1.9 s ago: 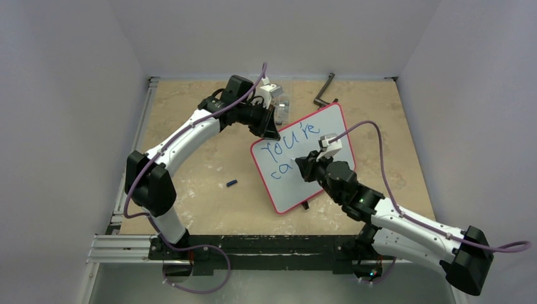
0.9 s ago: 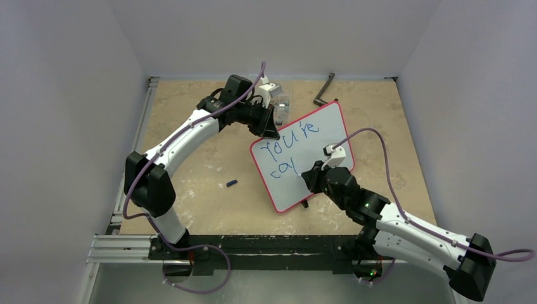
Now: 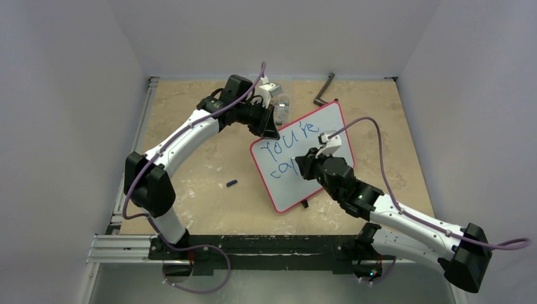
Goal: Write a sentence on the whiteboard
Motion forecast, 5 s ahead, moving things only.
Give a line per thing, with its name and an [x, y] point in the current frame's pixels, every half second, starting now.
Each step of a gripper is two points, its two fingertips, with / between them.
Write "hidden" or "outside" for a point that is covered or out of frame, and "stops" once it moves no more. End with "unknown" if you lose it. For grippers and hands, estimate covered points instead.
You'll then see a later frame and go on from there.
white marker pen: [303, 164] [308, 163] [310, 165] [308, 167] [307, 166] [310, 163] [313, 160] [312, 158] [311, 159] stops
robot's right gripper: [298, 157]/[300, 156] [302, 154]/[304, 153] [305, 159]/[307, 159] [302, 161]/[303, 161] [300, 161]/[302, 161] [304, 154]/[306, 154] [311, 152]/[313, 152] [311, 150]/[313, 150] [304, 150]/[307, 150] [306, 158]/[308, 158] [311, 155]/[313, 154]

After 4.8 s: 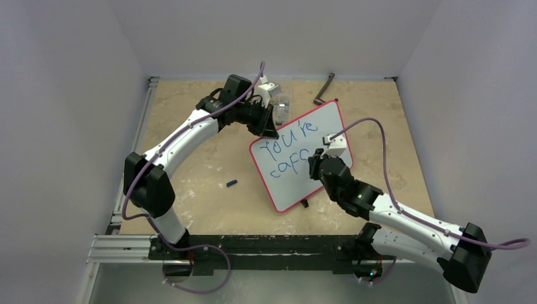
white marker pen: [315, 165] [313, 157] [314, 159] [315, 160] [317, 159] [323, 150] [325, 144] [324, 144] [321, 145] [318, 146] [317, 148]
robot's right gripper: [311, 157]/[313, 157] [310, 150]/[312, 150] [309, 148]/[311, 147] [313, 154]/[315, 154] [315, 154]/[317, 154] [318, 141]/[320, 141] [322, 135]/[324, 135] [319, 137]/[321, 137] [316, 137]/[318, 137] [313, 140]/[314, 140] [312, 143]/[314, 143]

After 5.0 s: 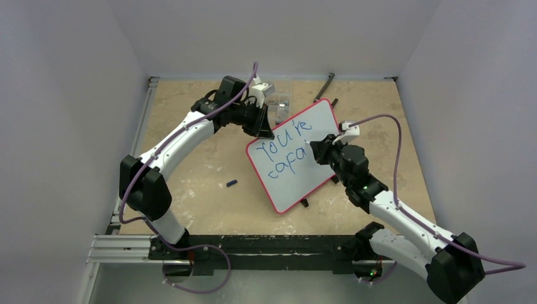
white marker pen: [317, 148] [319, 152] [319, 152] [321, 149] [323, 151] [322, 153] [320, 150] [321, 146] [323, 140] stops
robot's right gripper: [312, 142]/[314, 142] [315, 149]/[316, 149] [313, 145]/[315, 145] [316, 141]/[318, 141] [319, 146]/[321, 146] [316, 148]/[318, 148] [312, 144]/[314, 144] [317, 138]/[319, 138] [317, 133]/[319, 134] [318, 131]/[320, 131] [321, 146]/[323, 146]

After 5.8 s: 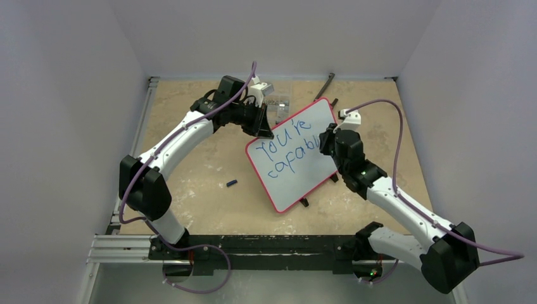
white marker pen: [326, 141] [328, 140] [328, 139] [331, 139] [330, 138] [329, 139] [332, 144] [336, 142] [337, 141] [320, 153] [302, 178]
robot's right gripper: [322, 134]/[324, 134] [325, 133]/[327, 133] [325, 133]/[327, 133] [328, 133]/[330, 133] [326, 131]/[328, 132] [323, 131]/[325, 131] [326, 139]/[327, 139] [333, 136]/[335, 137] [335, 132]/[337, 132] [313, 148]/[315, 147] [297, 174]/[299, 173]

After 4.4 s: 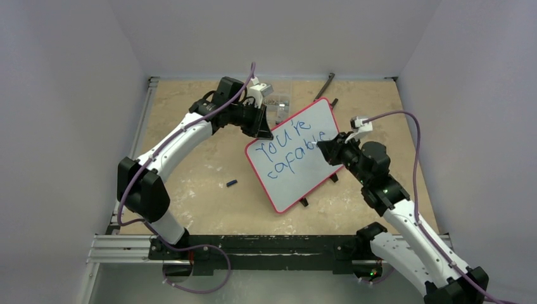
white marker pen: [325, 148] [302, 176] [301, 187] [303, 187] [302, 188] [300, 189] [298, 190] [295, 190] [296, 192] [301, 191] [300, 191]
robot's right gripper: [319, 142]/[321, 142] [296, 171]/[298, 170] [295, 183]/[297, 182] [297, 181]/[299, 180] [298, 183]/[300, 182] [293, 185]/[295, 184] [293, 185]/[294, 184] [288, 185]/[290, 185] [290, 187]/[291, 187] [297, 186]/[299, 186] [296, 186]/[298, 186]

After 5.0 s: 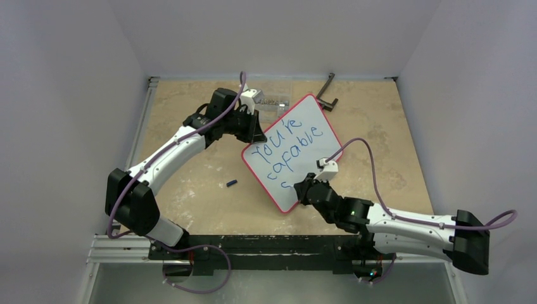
white marker pen: [300, 191] [299, 198] [293, 196] [290, 186] [300, 179] [300, 178] stops
robot's right gripper: [296, 185]/[298, 185] [294, 194]/[296, 193] [288, 192]/[290, 192] [281, 181]/[283, 180] [298, 174]/[300, 174] [292, 175]/[294, 175] [295, 172]/[297, 172] [299, 169]/[301, 168] [294, 167]/[296, 167] [290, 166]/[291, 166] [293, 170]/[295, 169]

